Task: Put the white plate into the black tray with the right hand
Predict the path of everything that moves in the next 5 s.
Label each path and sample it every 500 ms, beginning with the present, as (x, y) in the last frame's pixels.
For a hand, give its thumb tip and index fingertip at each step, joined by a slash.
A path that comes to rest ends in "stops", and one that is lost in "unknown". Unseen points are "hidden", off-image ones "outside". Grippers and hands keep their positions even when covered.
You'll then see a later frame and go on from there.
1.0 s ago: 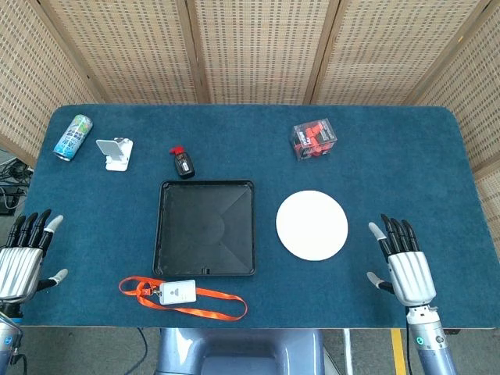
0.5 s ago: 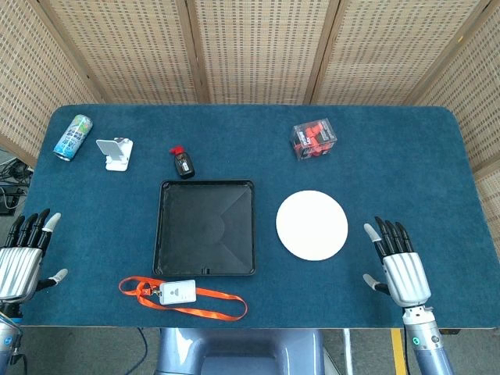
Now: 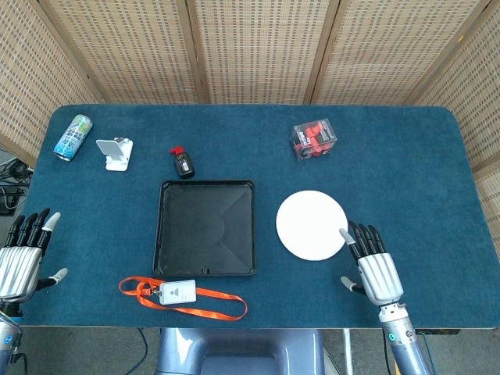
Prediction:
white round plate: (312, 225) (312, 225) (312, 225) (312, 225) (312, 225) (311, 222) (309, 219) (310, 211) (295, 199) (237, 198) (195, 208)
left robot hand: (66, 270)/(59, 213) (66, 270)/(58, 213) (66, 269)/(59, 213) (66, 268)/(60, 212) (67, 268)/(60, 212) (67, 268)/(61, 212) (68, 268)/(62, 212) (68, 268)/(62, 212) (67, 267)/(59, 211) (65, 266)/(56, 210) (61, 265)/(50, 209)
right robot hand: (342, 278)/(341, 230) (326, 270)/(323, 227) (320, 263)/(318, 224) (318, 262)/(316, 225) (318, 258)/(314, 229) (319, 254)/(317, 240) (318, 248)/(320, 238) (317, 245)/(320, 235) (305, 236)/(305, 227) (257, 236)/(255, 226) (217, 241)/(214, 231)

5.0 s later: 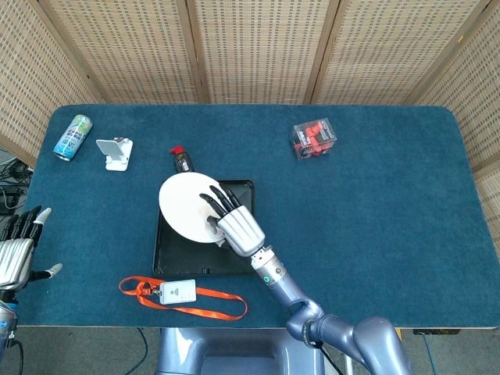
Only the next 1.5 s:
white round plate: (195, 208) (198, 214) (204, 218) (205, 219)
right robot hand: (217, 241)/(214, 231) (212, 240)/(205, 222) (222, 241)/(212, 210) (258, 245)/(249, 207)

